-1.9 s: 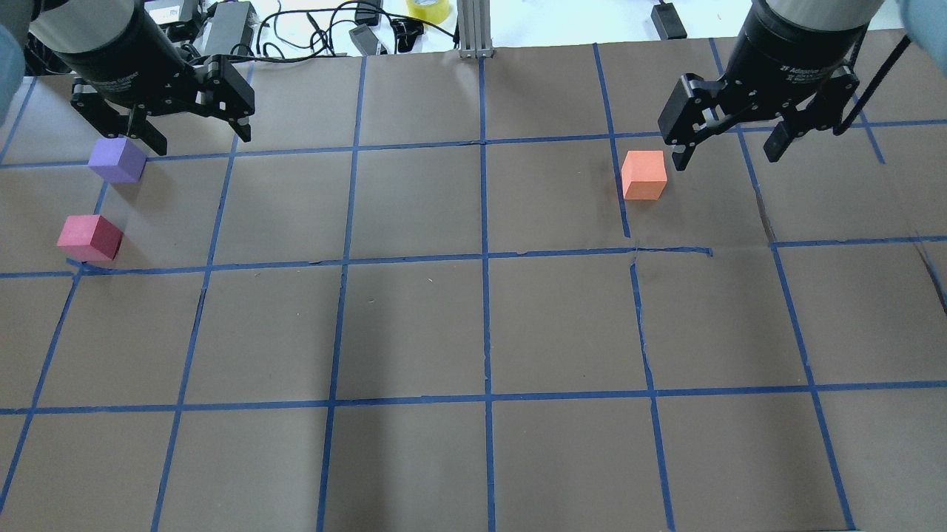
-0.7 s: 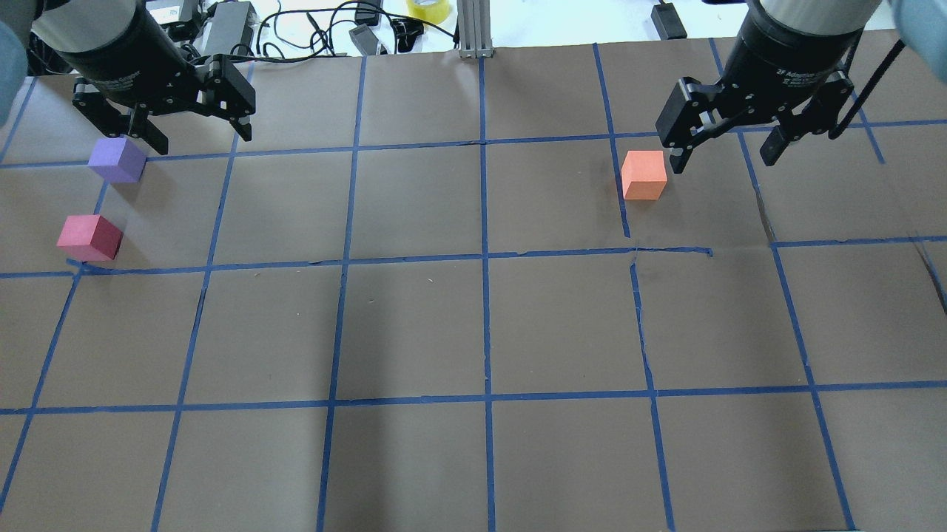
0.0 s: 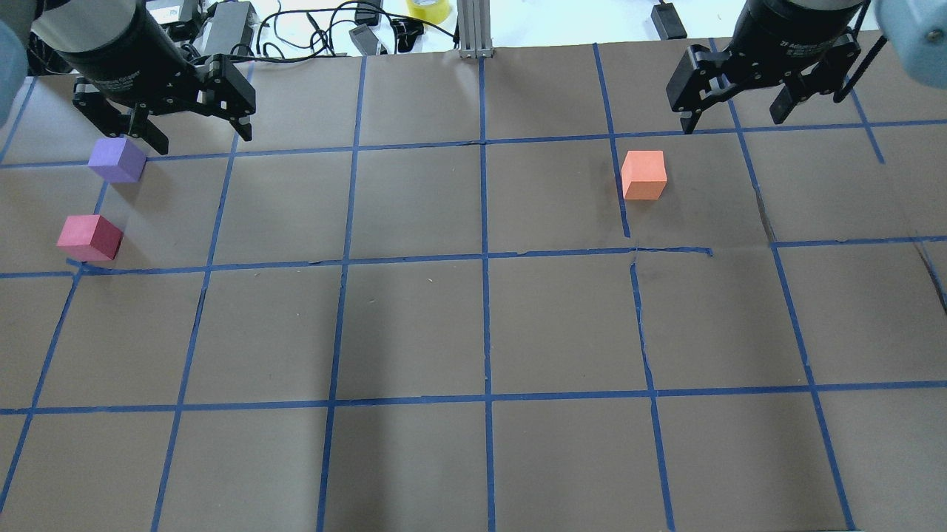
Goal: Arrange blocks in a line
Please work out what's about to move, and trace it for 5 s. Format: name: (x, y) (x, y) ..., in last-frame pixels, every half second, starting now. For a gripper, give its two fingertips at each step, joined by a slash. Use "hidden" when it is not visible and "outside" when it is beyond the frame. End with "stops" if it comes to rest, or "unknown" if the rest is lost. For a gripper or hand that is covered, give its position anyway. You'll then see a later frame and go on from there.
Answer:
orange block: (644, 174) (644, 174) (644, 174) (644, 174) (644, 174) (644, 176) (619, 163) (512, 166) (478, 196) (467, 207) (465, 210)
robot's right gripper: (687, 126)/(770, 117) (654, 104)/(722, 96) (632, 124)/(685, 119) (627, 145)/(677, 141) (624, 169)/(672, 166) (630, 169)/(659, 167) (591, 141)/(621, 140) (499, 164)/(530, 165) (460, 199)/(489, 198) (455, 211)/(484, 209) (456, 213)/(485, 212)

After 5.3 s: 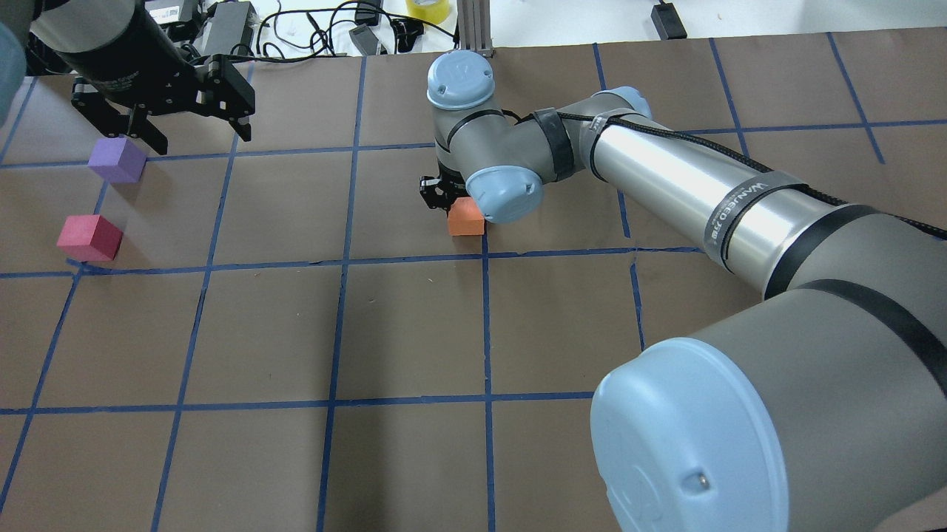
orange block: (465, 211) (465, 211) (465, 211) (465, 211) (465, 211) (465, 211) (465, 211) (465, 211) (465, 211) (465, 211) (391, 191)
robot's left gripper: (170, 149)/(246, 136) (170, 148)/(246, 135) (170, 149)/(246, 136) (170, 149)/(246, 136) (174, 144)/(249, 130) (263, 123)/(326, 109) (371, 133)/(426, 129) (418, 168)/(468, 168) (435, 188)/(483, 187) (440, 203)/(488, 198) (438, 213)/(473, 209)
robot's right gripper: (455, 213)/(485, 212) (451, 212)/(488, 210) (449, 188)/(501, 187) (551, 137)/(615, 133) (643, 134)/(723, 125) (671, 132)/(755, 124) (682, 134)/(766, 126) stops

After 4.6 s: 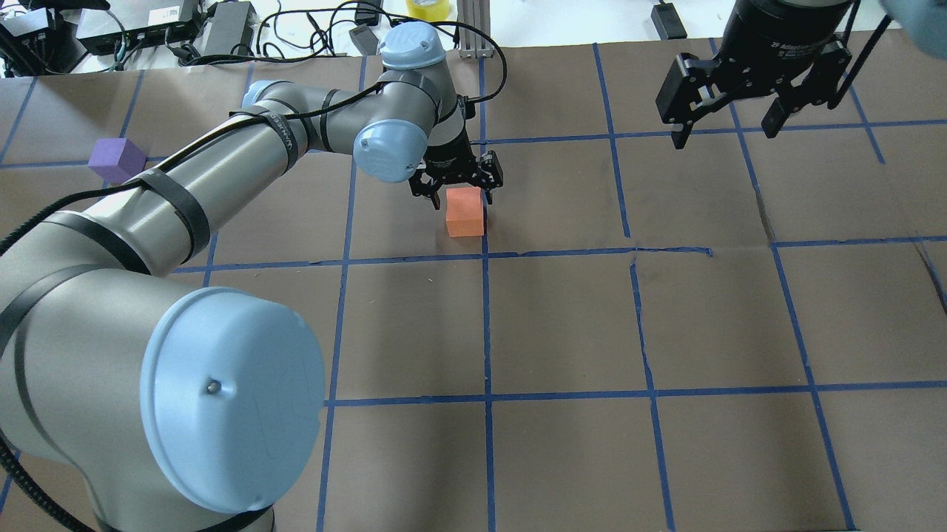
orange block: (465, 211) (380, 188) (295, 164) (211, 140) (107, 135) (74, 162) (76, 178) (86, 186) (96, 193) stops
robot's left gripper: (440, 204)/(488, 199) (436, 213)/(470, 209) (372, 174)/(400, 169) (207, 142)/(236, 136) (91, 134)/(122, 130) (64, 167)/(95, 163) (70, 179)/(99, 179) (79, 184)/(106, 186) (93, 195)/(119, 196) stops

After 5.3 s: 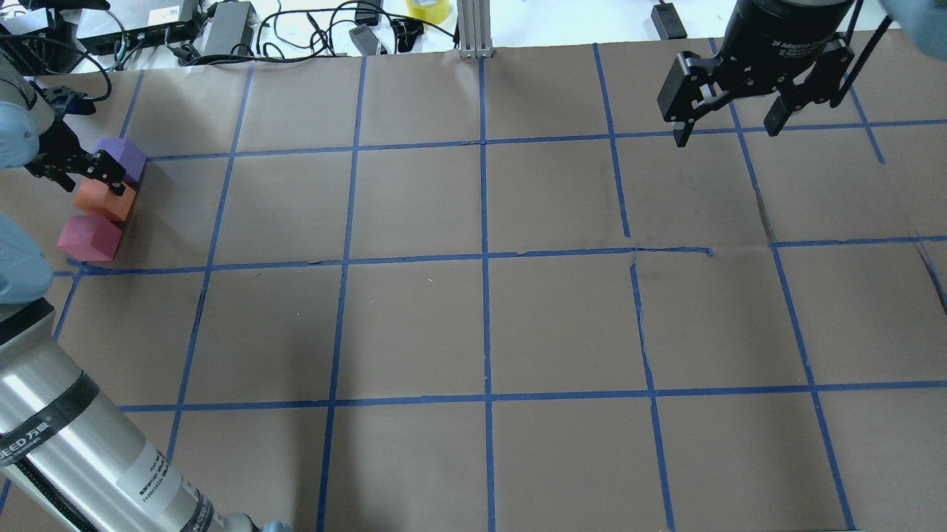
robot's left gripper: (75, 188)/(121, 191) (28, 160)/(82, 163) (36, 141)/(104, 136) (136, 138)/(210, 132) (192, 161)/(269, 153) (206, 166)/(283, 153) stops

